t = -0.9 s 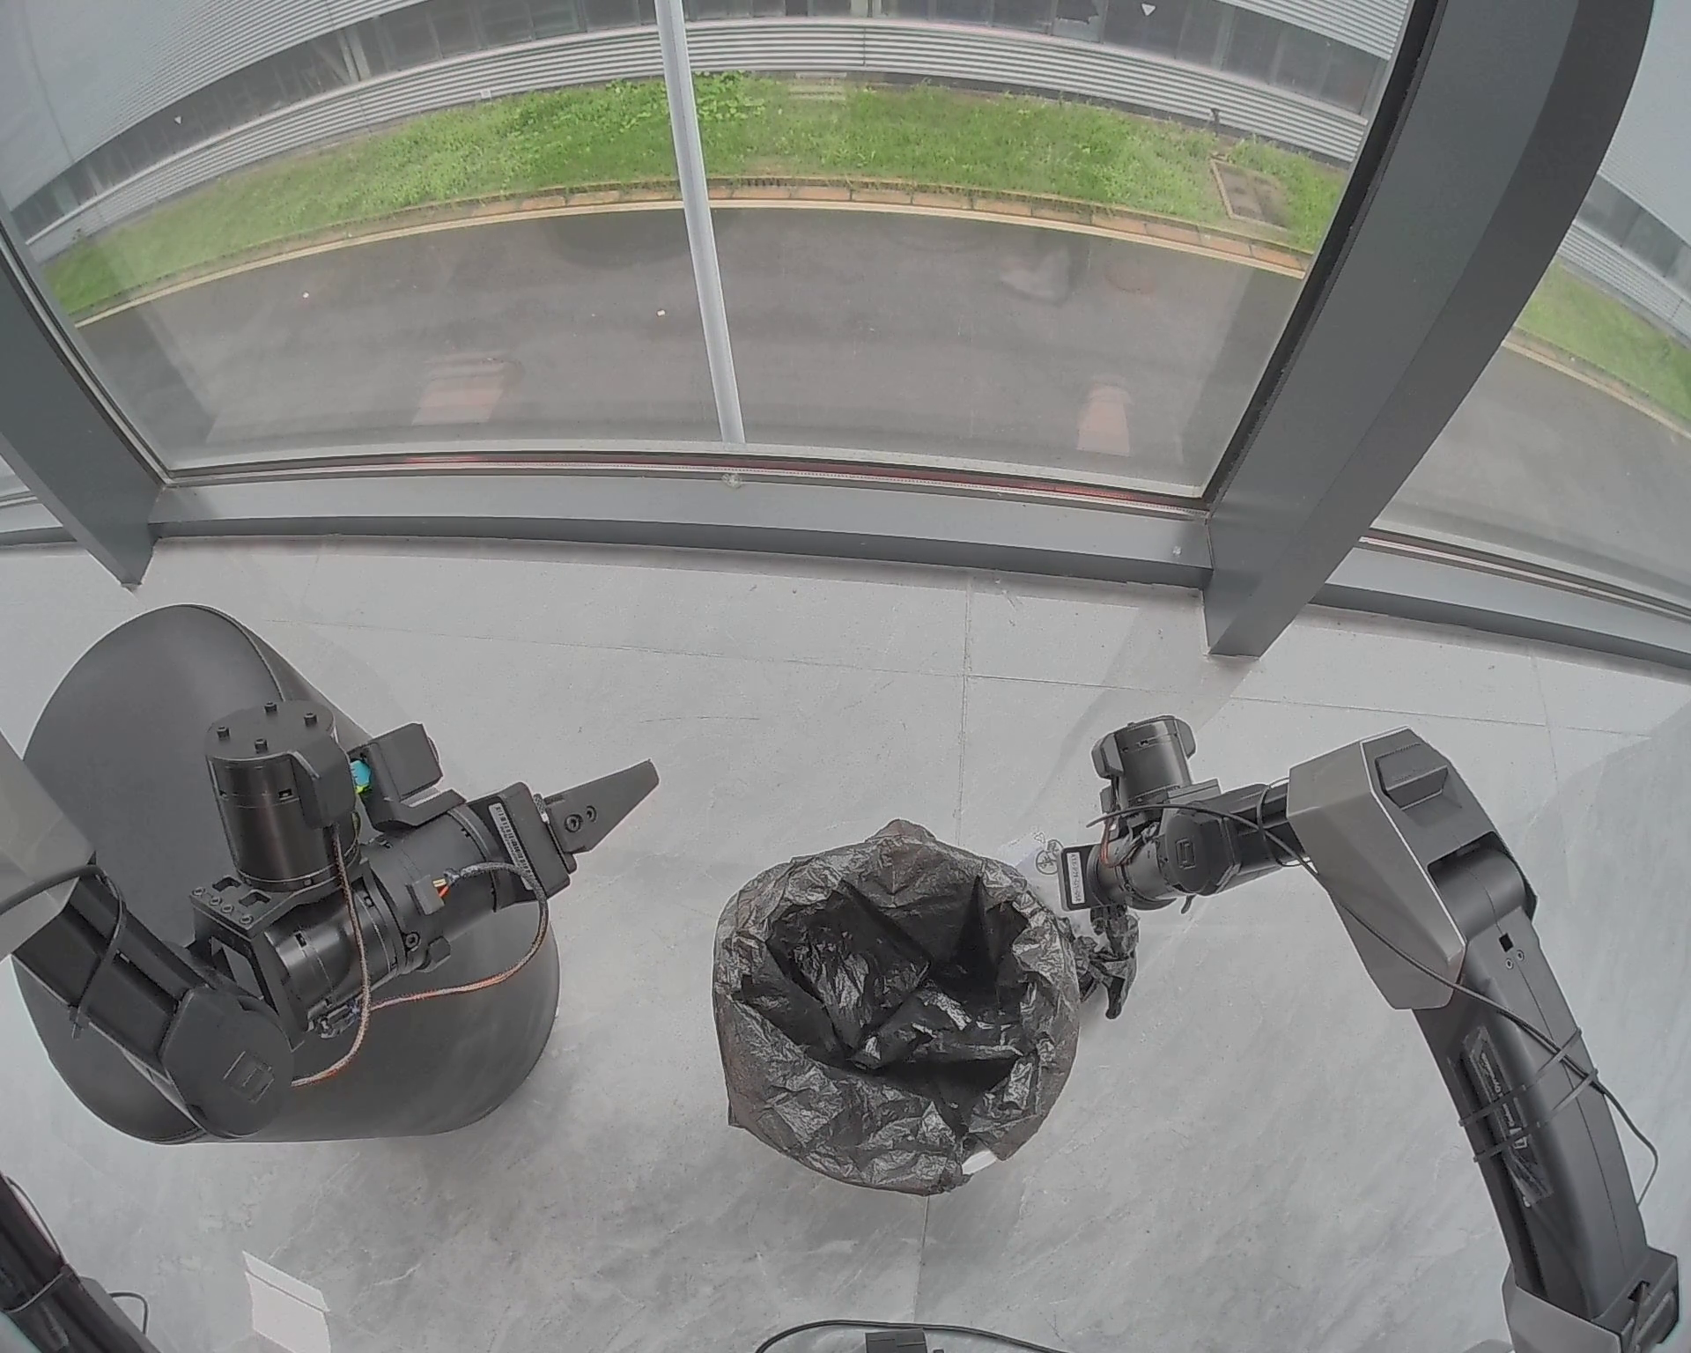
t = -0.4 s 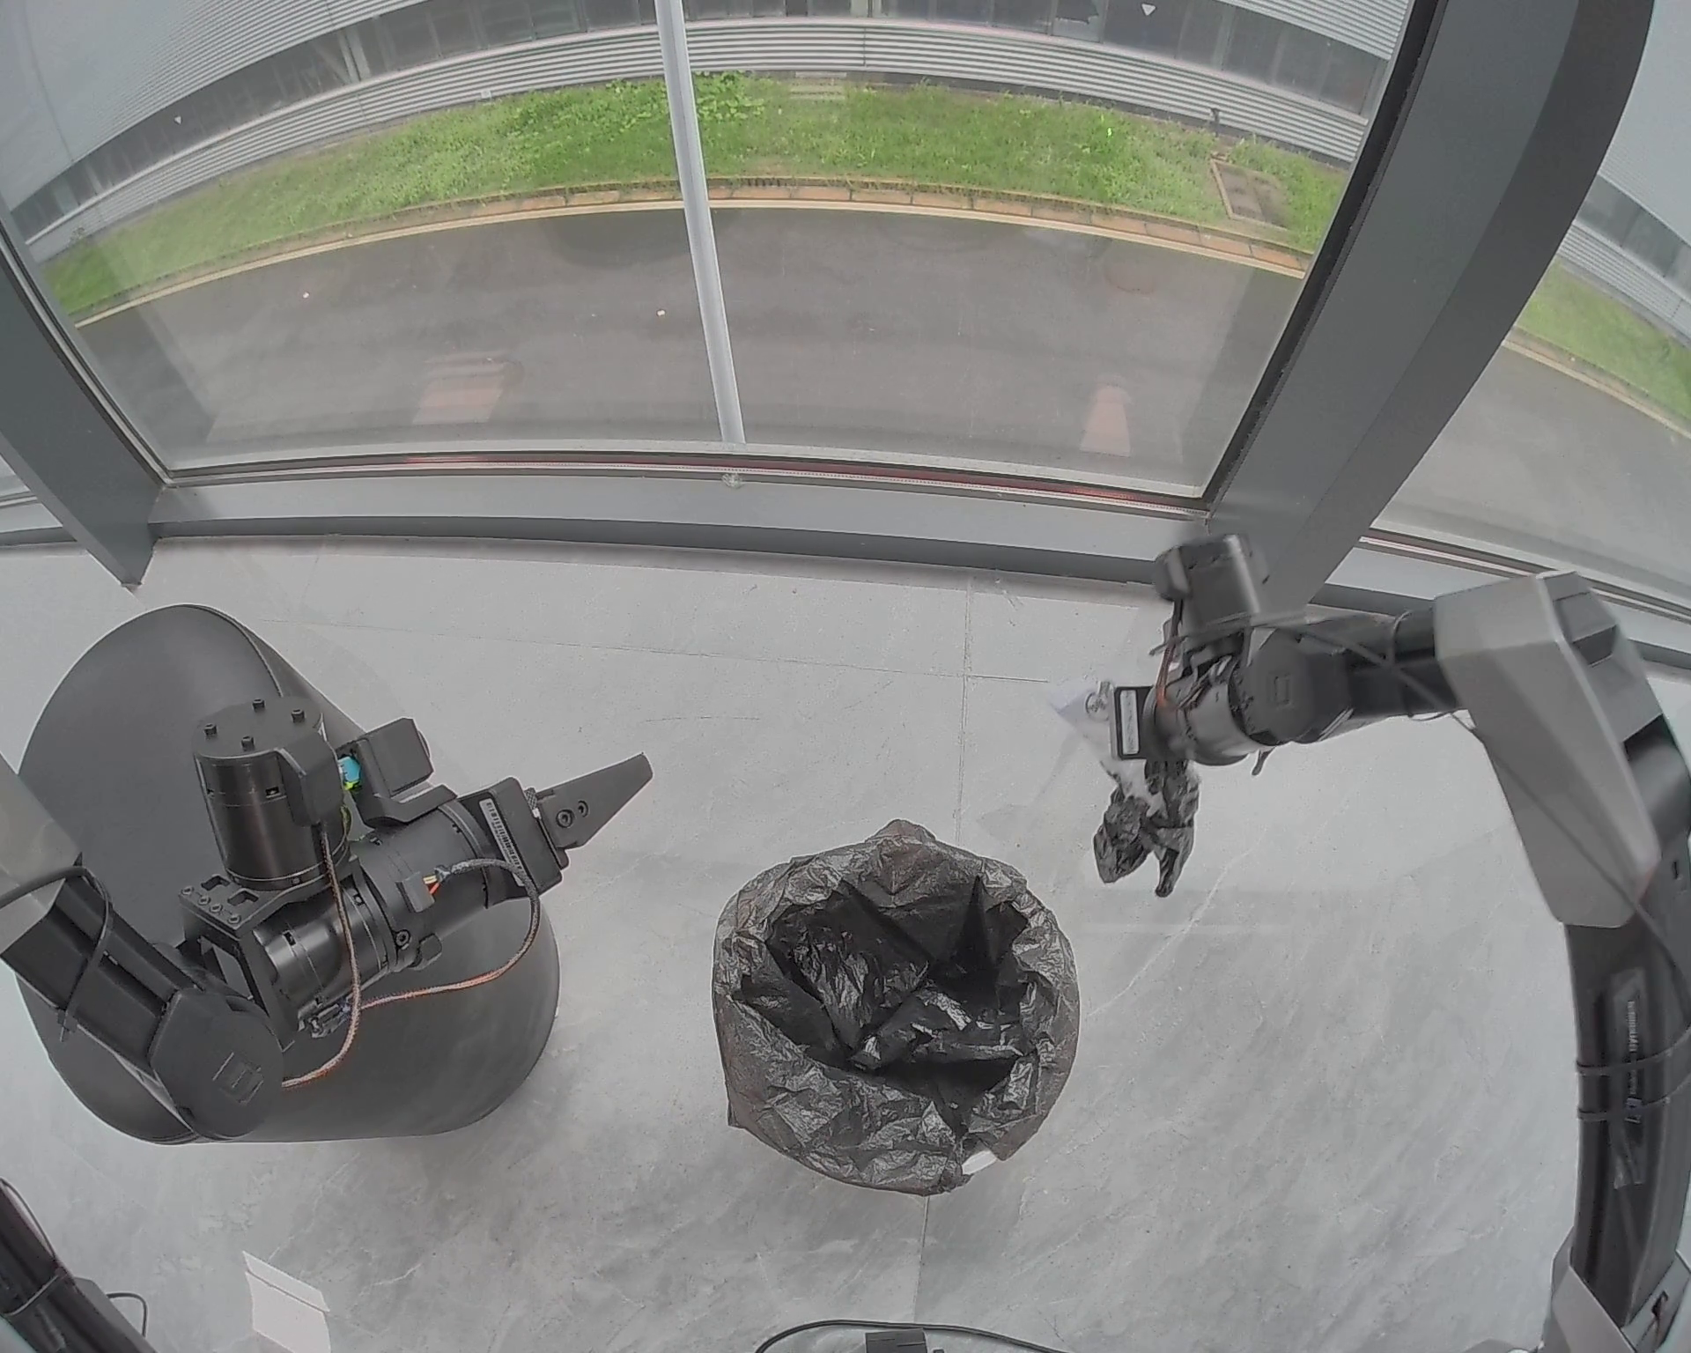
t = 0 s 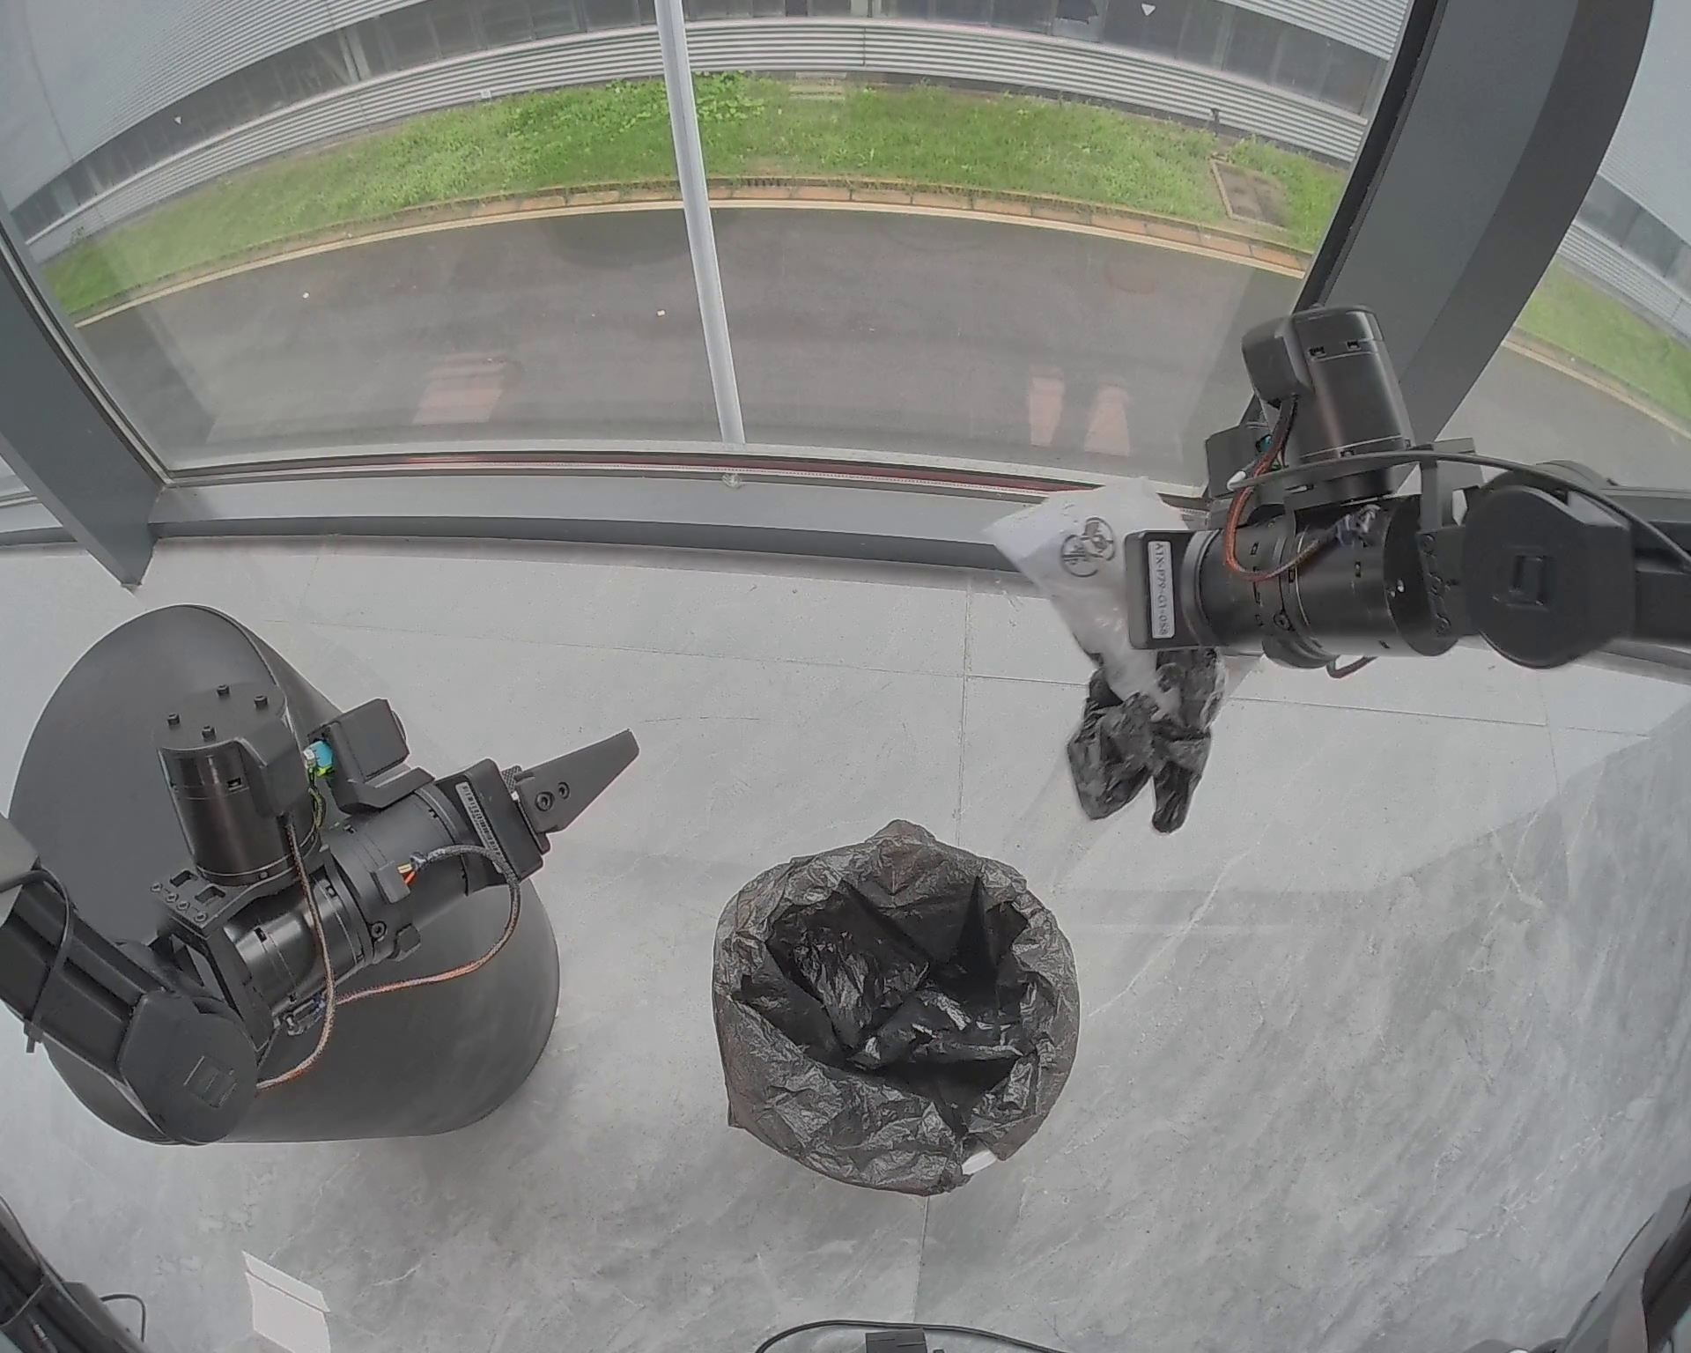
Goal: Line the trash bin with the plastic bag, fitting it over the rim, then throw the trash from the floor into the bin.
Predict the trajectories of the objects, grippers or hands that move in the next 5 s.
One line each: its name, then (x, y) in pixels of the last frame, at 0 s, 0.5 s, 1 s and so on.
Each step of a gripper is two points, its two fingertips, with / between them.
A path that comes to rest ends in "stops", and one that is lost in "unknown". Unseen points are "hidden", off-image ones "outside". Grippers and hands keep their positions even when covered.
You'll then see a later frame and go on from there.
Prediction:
crumpled white and black plastic bag: (1123, 642) (851, 1025) (859, 1028) (869, 1019) (878, 1014) (884, 1026) stops
robot's right gripper: (1136, 600)/(1148, 600) (861, 978)/(876, 973) (873, 1002)/(882, 1000) (885, 991)/(893, 988) (851, 1000)/(973, 967) (842, 955)/(984, 921) (804, 958)/(947, 921) (788, 990)/(918, 953) (794, 1010)/(917, 974) (805, 996)/(928, 963) (847, 908)/(994, 870)

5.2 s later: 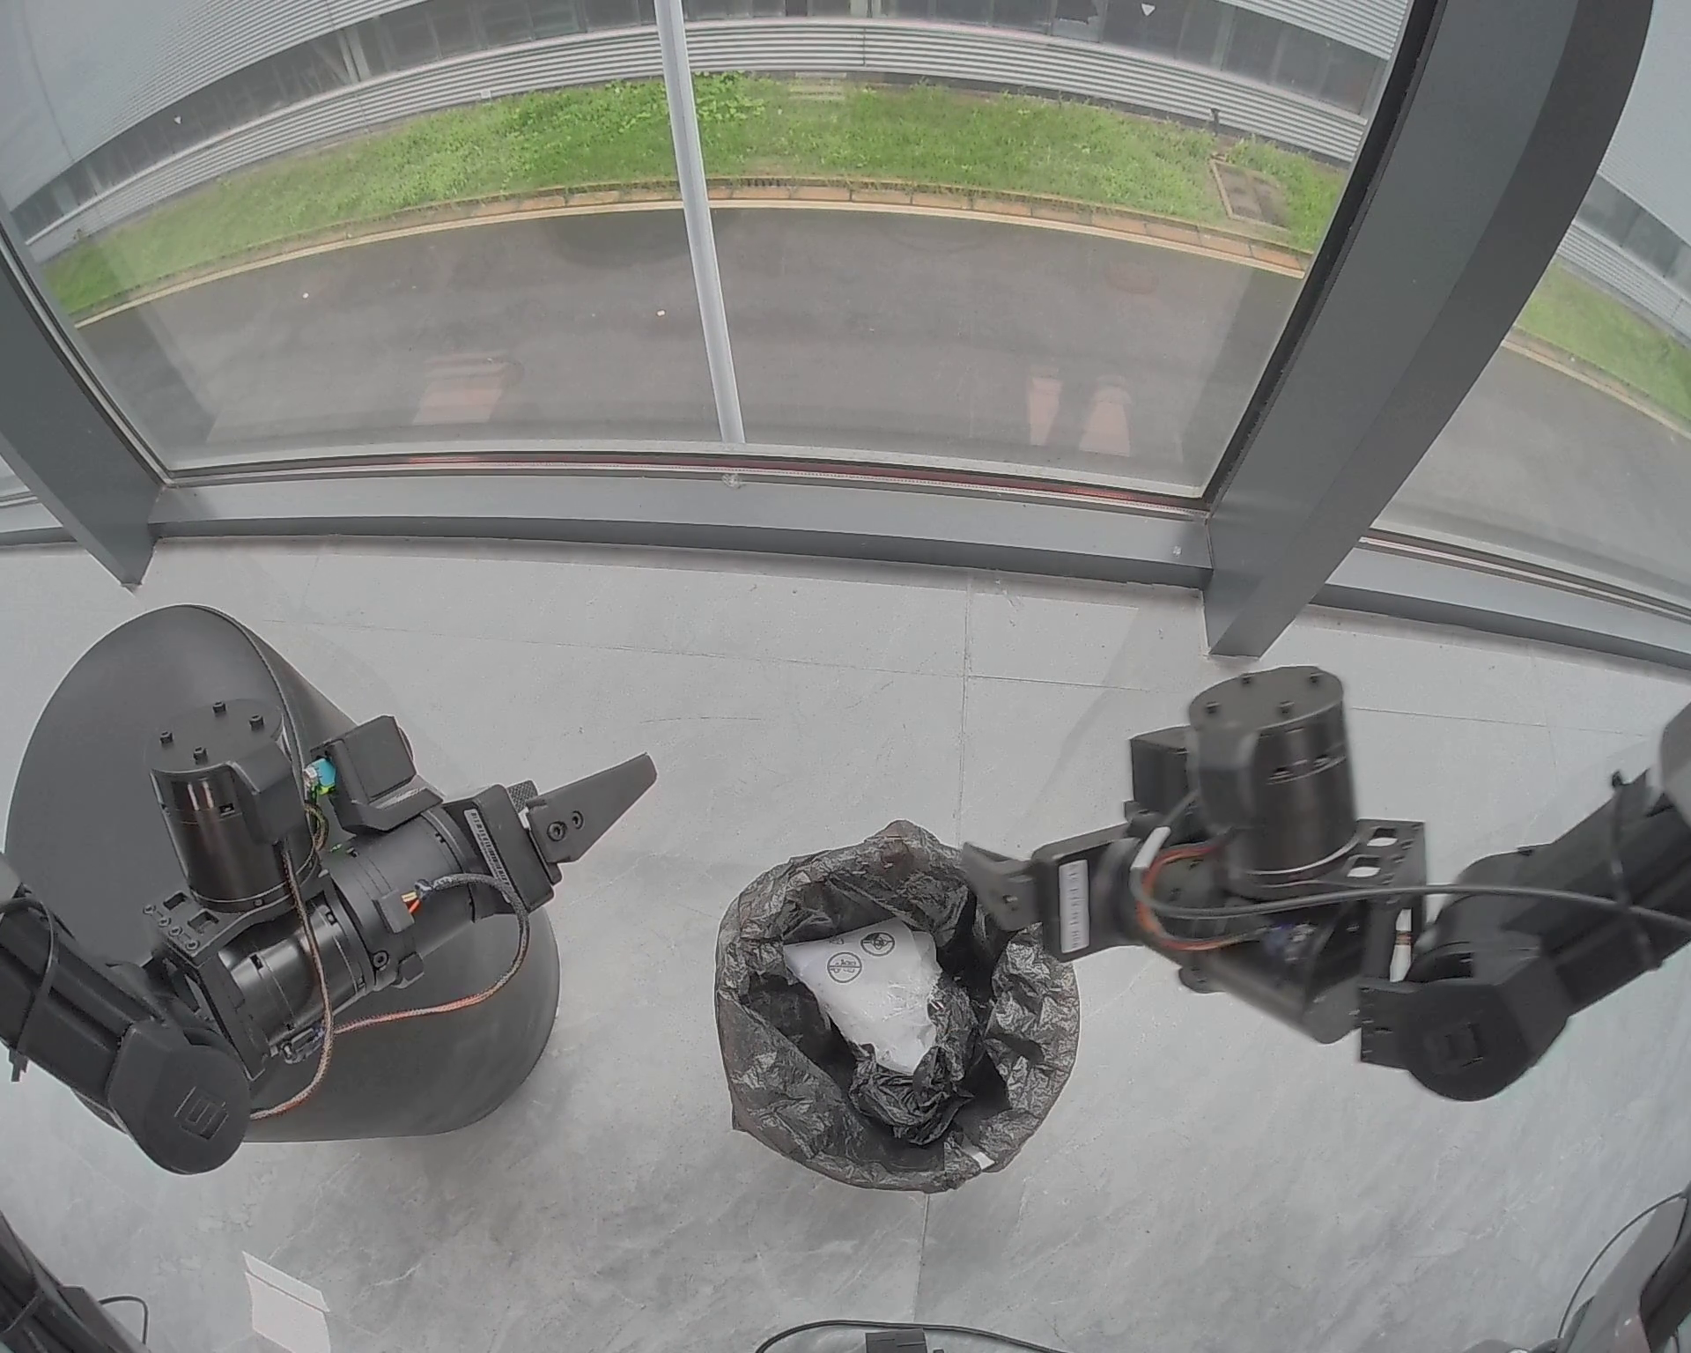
robot's left gripper: (542, 803)/(652, 781) (444, 750)/(599, 791) (255, 741)/(416, 786) (84, 845)/(226, 919) outside/(80, 1052) (7, 1121)/(132, 1173) (56, 1163)/(176, 1208) (82, 1161)/(205, 1223) (64, 1156)/(182, 1204) (89, 1162)/(211, 1223) (90, 1164)/(210, 1222)
robot's right gripper: (970, 853)/(1121, 815) (1431, 784)/(1549, 770) (1585, 714)/(1689, 711) (1623, 769)/outside (1688, 1006)/outside (1676, 1088)/outside (1645, 1095)/outside (1588, 1147)/(1687, 1066) (1618, 1114)/outside (1612, 1120)/outside (1589, 1143)/(1681, 1074)

